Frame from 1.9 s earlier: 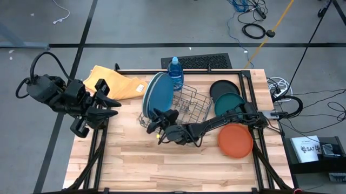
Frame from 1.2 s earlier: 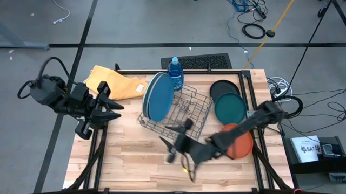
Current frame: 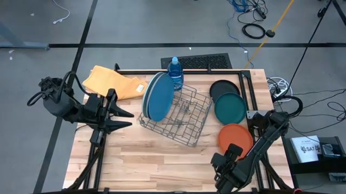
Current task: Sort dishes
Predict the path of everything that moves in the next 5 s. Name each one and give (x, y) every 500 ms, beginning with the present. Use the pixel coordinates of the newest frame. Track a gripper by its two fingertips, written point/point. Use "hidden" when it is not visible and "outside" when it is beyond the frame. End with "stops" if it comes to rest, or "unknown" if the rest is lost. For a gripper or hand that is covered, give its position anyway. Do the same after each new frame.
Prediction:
orange plate: (235, 141) (235, 141) (235, 141) (233, 143) (216, 140) (195, 134) (174, 129) (159, 101) (164, 105) (165, 102) (166, 100)
robot's left gripper: (134, 116)/(132, 124) (134, 116)/(132, 124) (134, 116)/(132, 124) (134, 117)/(133, 124) (136, 117)/(134, 124) (136, 117)/(135, 124) (136, 116)/(134, 124) (136, 116)/(134, 124) (125, 116)/(122, 123) stops
robot's right gripper: (222, 163)/(225, 156) (224, 162)/(227, 155) (227, 158)/(231, 152) (227, 160)/(227, 159) (213, 170)/(213, 170) (198, 193)/(198, 193) (172, 154)/(172, 154) (151, 118)/(151, 118) (155, 117)/(155, 117) (157, 111)/(157, 111) (156, 108)/(157, 108)

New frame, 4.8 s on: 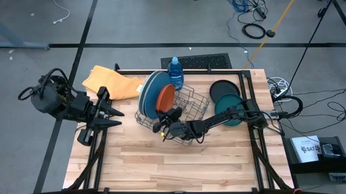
orange plate: (165, 100) (167, 101) (167, 103) (165, 107) (167, 105) (168, 100) (169, 90) (165, 93) (166, 94) (166, 96) (166, 97)
robot's right gripper: (156, 109)/(156, 109) (157, 107)/(159, 107) (154, 109)/(160, 106) (156, 107)/(162, 103) (157, 103)/(164, 98) (157, 104)/(162, 101) (158, 103)/(158, 103) (156, 105)/(156, 105) (153, 109)/(153, 109) stops

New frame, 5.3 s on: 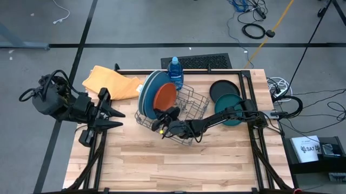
robot's right gripper: (154, 111)/(154, 111) (152, 111)/(152, 111) (154, 105)/(154, 105) (162, 104)/(162, 104) (166, 103)/(166, 103) (165, 102)/(165, 102) (166, 102)/(166, 102) (164, 104)/(165, 104) (161, 106)/(163, 105) (157, 111)/(158, 107) (151, 130)/(146, 121)

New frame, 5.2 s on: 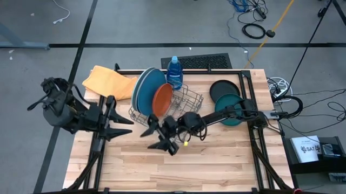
dark green plate: (230, 110) (230, 110) (230, 110) (230, 110) (230, 110) (230, 110) (225, 112) (214, 107) (195, 98) (161, 103) (162, 102)
robot's left gripper: (134, 123)/(132, 131) (141, 130)/(140, 138) (152, 136)/(152, 143) (140, 132)/(141, 139) (123, 116)/(125, 123) (123, 115)/(125, 122) (126, 119)/(128, 126) (126, 119)/(128, 126) (127, 122)/(129, 129) (127, 122)/(129, 129) (124, 121)/(126, 128)
robot's right gripper: (148, 146)/(141, 135) (164, 152)/(164, 138) (203, 144)/(209, 135) (214, 131)/(222, 126) (217, 124)/(224, 119) (218, 120)/(221, 118) (214, 122)/(214, 122) (202, 121)/(202, 121) (190, 109)/(190, 109) (153, 120)/(153, 120) (146, 113)/(146, 113)

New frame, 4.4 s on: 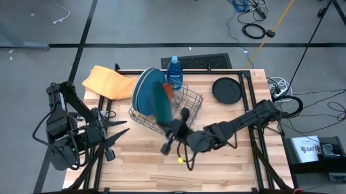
robot's left gripper: (127, 122)/(129, 129) (126, 121)/(128, 128) (111, 120)/(112, 127) (109, 120)/(110, 128) (109, 120)/(110, 128) (109, 120)/(110, 128) (109, 120)/(110, 128) (109, 120)/(110, 128) (111, 123)/(112, 131) (117, 122)/(118, 130) (118, 124)/(119, 131)
robot's right gripper: (158, 121)/(158, 121) (146, 114)/(146, 114) (154, 110)/(154, 110) (155, 107)/(155, 107) (158, 107)/(158, 107) (155, 108)/(159, 107) (152, 106)/(160, 105) (145, 109)/(153, 104) (155, 130)/(162, 122) (177, 145)/(181, 137) (188, 156)/(193, 147)

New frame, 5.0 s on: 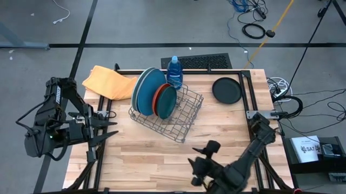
black plate: (227, 91) (227, 91) (227, 91) (227, 91) (227, 91) (227, 91) (228, 91) (225, 91) (209, 87) (187, 88) (176, 95)
robot's left gripper: (118, 124)/(119, 131) (119, 121)/(121, 129) (120, 120)/(122, 127) (121, 122)/(123, 129) (122, 122)/(123, 130) (124, 119)/(126, 126) (124, 120)/(126, 127) (125, 122)/(126, 129) stops
robot's right gripper: (188, 156)/(193, 147) (185, 136)/(193, 126) (192, 88)/(200, 81) (221, 86)/(228, 81) (218, 110)/(224, 105) (217, 105)/(222, 100) (219, 107)/(223, 103) (215, 105)/(215, 105) (206, 86)/(206, 86) (185, 93)/(186, 93) (164, 109)/(164, 109)

